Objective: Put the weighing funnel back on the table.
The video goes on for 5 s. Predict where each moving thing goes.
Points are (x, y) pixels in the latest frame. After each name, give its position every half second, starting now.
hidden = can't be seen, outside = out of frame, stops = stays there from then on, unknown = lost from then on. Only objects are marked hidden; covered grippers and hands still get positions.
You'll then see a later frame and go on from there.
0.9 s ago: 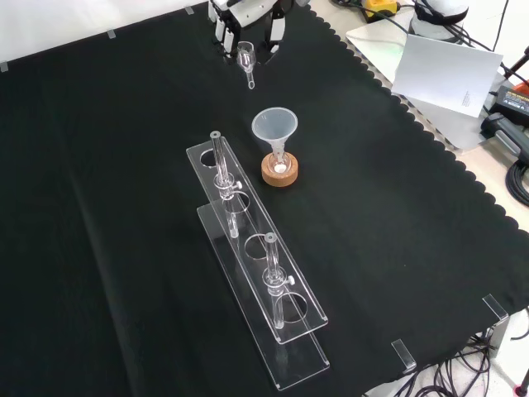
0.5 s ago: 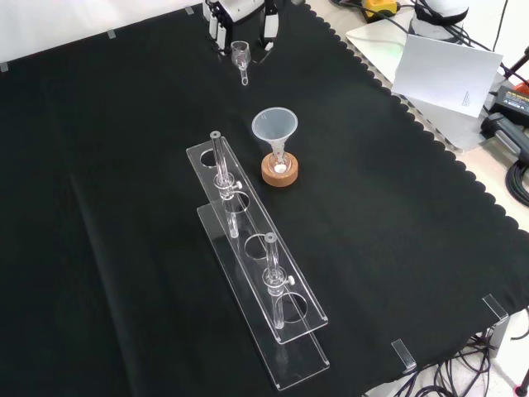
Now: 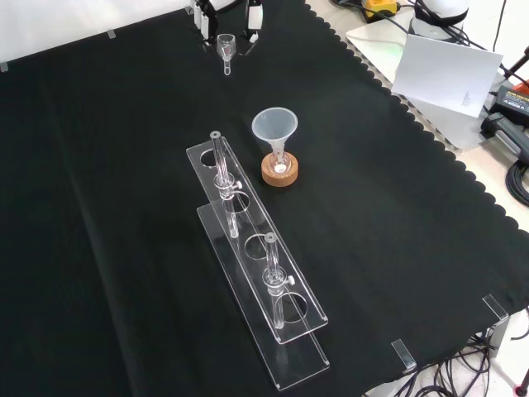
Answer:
glass weighing funnel: (226, 50) (212, 44) (210, 40) (210, 45) (204, 70) (200, 94) (202, 108) (204, 123) (204, 131) (202, 134) (202, 138)
robot's hand: (224, 48) (210, 42) (208, 38) (210, 43) (203, 65) (198, 101) (201, 113) (204, 123) (203, 131) (200, 134) (200, 137)

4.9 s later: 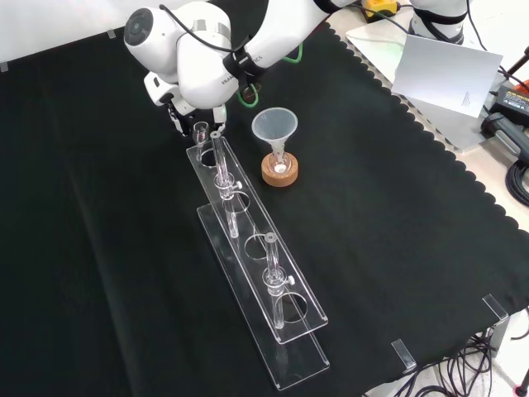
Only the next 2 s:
robot's hand: (199, 136) (205, 140) (193, 141) (189, 135) (189, 108)

